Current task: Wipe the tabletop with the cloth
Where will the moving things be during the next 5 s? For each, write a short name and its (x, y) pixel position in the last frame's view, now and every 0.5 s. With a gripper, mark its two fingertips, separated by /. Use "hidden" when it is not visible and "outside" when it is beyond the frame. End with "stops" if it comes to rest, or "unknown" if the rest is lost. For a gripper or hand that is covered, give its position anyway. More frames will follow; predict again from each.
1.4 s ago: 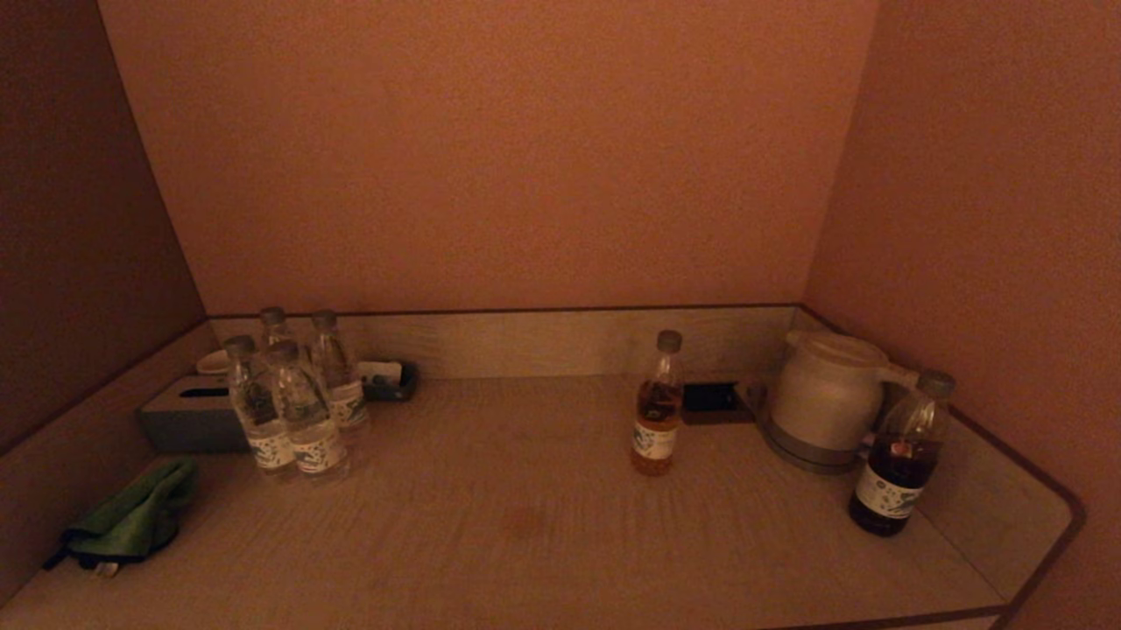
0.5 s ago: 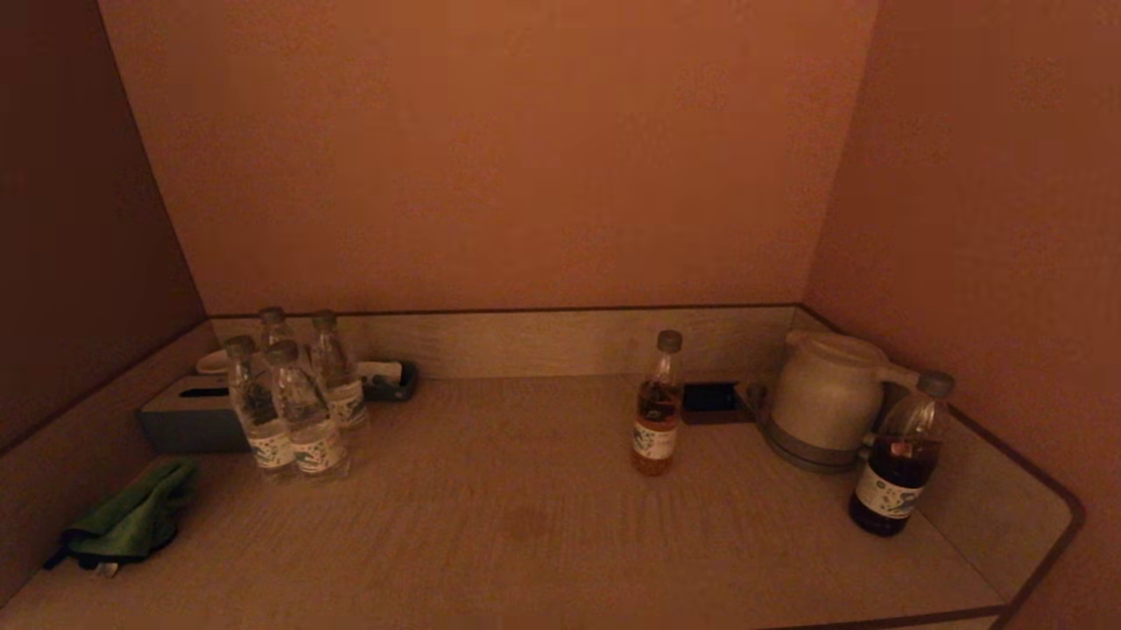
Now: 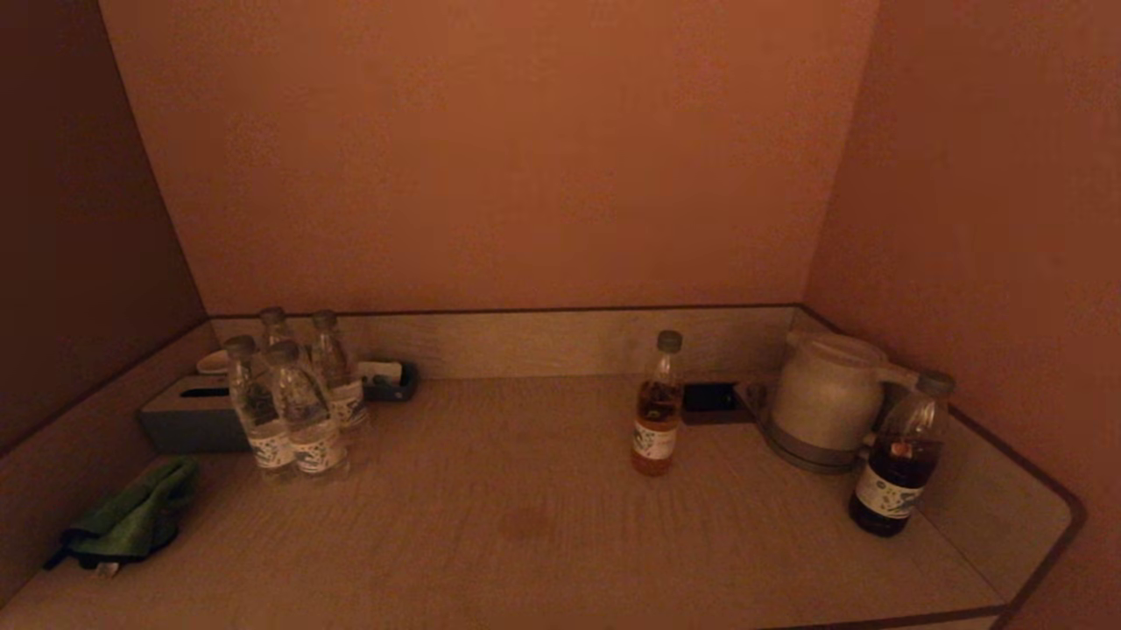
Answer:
robot's left gripper: outside (17, 453)/(21, 451) (96, 469)/(100, 468) (124, 488)/(128, 487) (110, 470)/(148, 460) (112, 476)/(184, 457) (132, 487)/(212, 464) (134, 496)/(218, 472) (161, 489)/(194, 479) (172, 485)/(176, 484) (157, 468)/(161, 467)

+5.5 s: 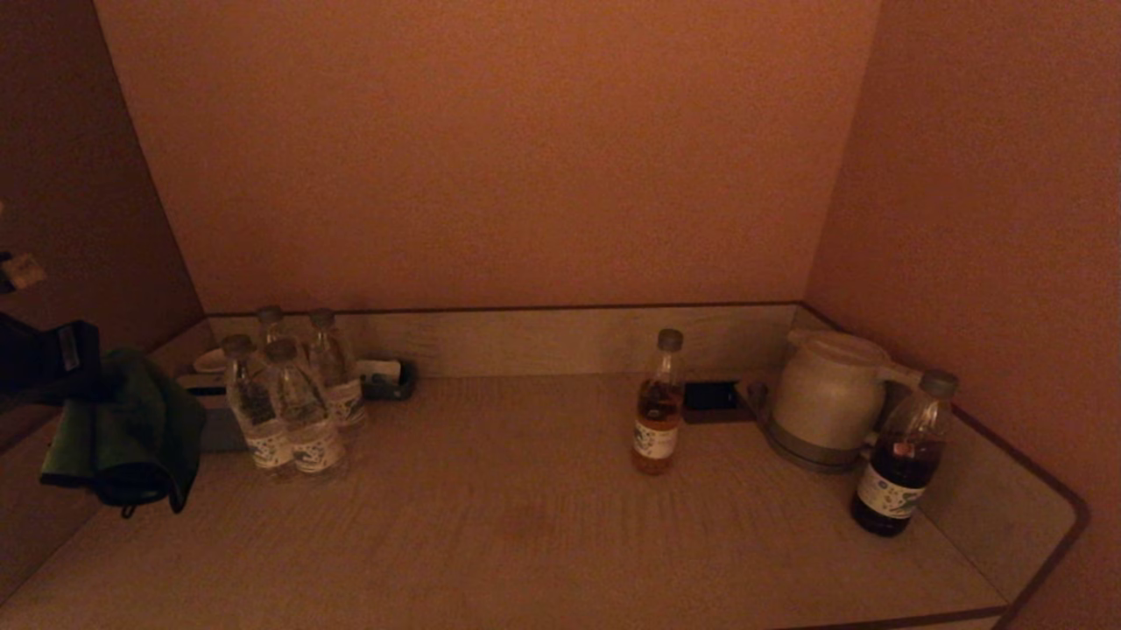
green cloth: (126, 432) (243, 439) (372, 454) (474, 471) (506, 489) (503, 496) (486, 510) (469, 524) (515, 560) (543, 533) (536, 485)
robot's left gripper: (124, 380)/(129, 379) (237, 366)/(241, 365) (409, 388)/(412, 388) (479, 426)/(482, 425) (514, 448)/(517, 448) (505, 460)/(508, 460) (453, 452)/(456, 451) (454, 504)/(457, 503) (518, 540)/(521, 541) (552, 489)/(555, 489) (529, 455)/(532, 455)

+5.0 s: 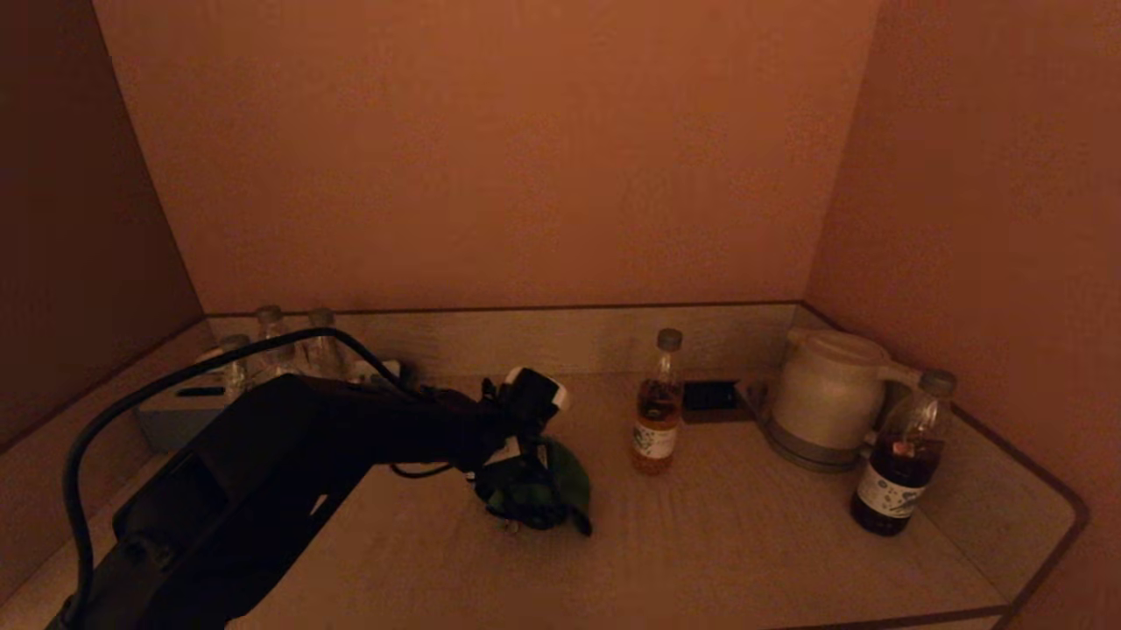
green cloth: (536, 485) (488, 468) (459, 490) (515, 553) (555, 547) (570, 503) (519, 484) (468, 514) (501, 568) (558, 553) (555, 507)
robot's left gripper: (529, 455)/(532, 455) (463, 447)/(466, 446) (433, 481)/(436, 480) (503, 555)/(506, 555) (559, 521)/(562, 521) (559, 475)/(562, 475) (499, 461)/(502, 460) (445, 512)/(448, 512) (485, 556)/(488, 556) (541, 533)/(545, 534) (559, 483)/(562, 483)

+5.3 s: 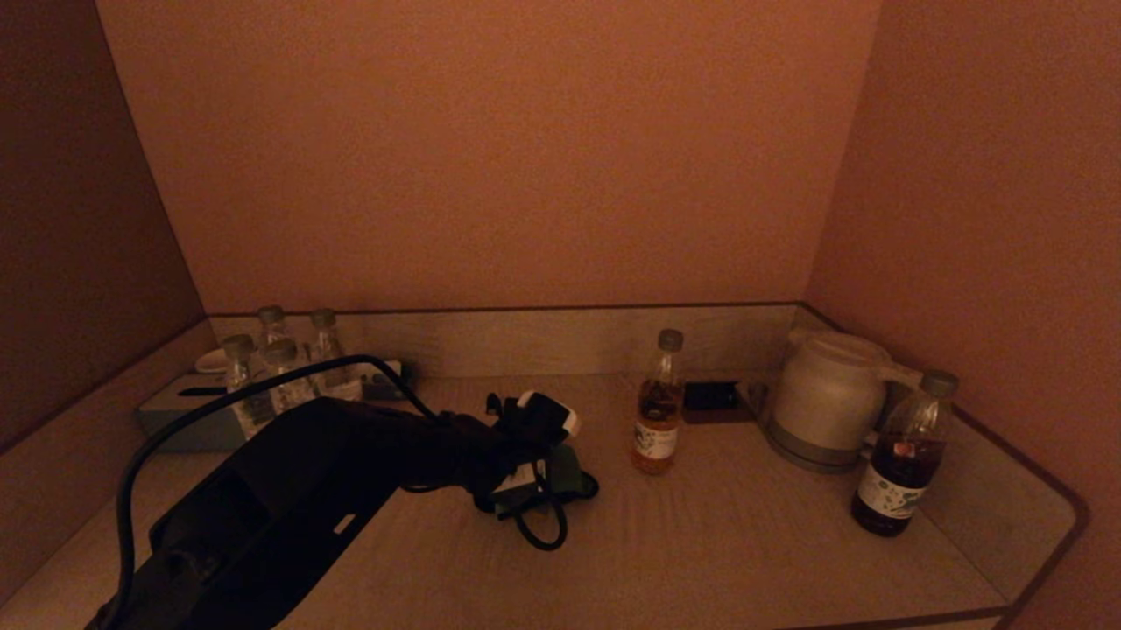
green cloth: (536, 478) (471, 488) (463, 516) (432, 511) (339, 475) (181, 472) (96, 499) (95, 514) (102, 521) (110, 525) (112, 527)
robot's left gripper: (518, 467)/(521, 467) (443, 472)/(447, 472) (446, 490)/(449, 490) (431, 459)/(435, 460) (354, 414)/(358, 414) (152, 407)/(158, 406) (74, 430)/(79, 428) (76, 457)/(81, 455) (99, 461)/(103, 459) (76, 457)/(125, 434) (52, 458)/(132, 420)

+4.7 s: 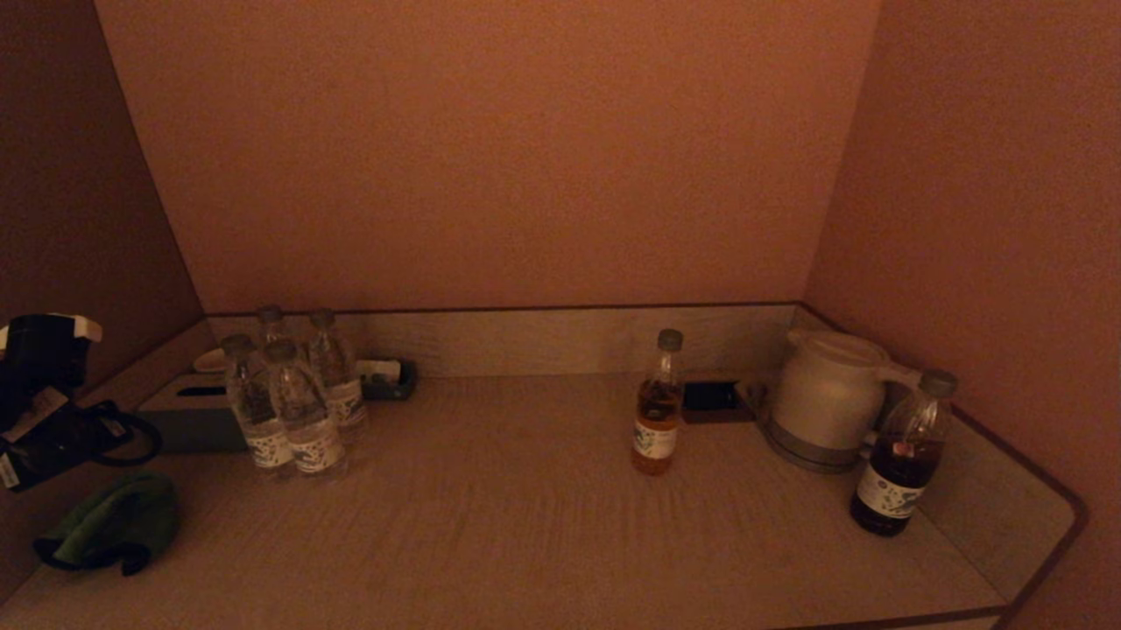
robot's left gripper: (66, 454)/(128, 424) (63, 453)/(128, 422) (120, 402)/(123, 401) (96, 387)/(99, 387) outside outside outside outside outside outside outside

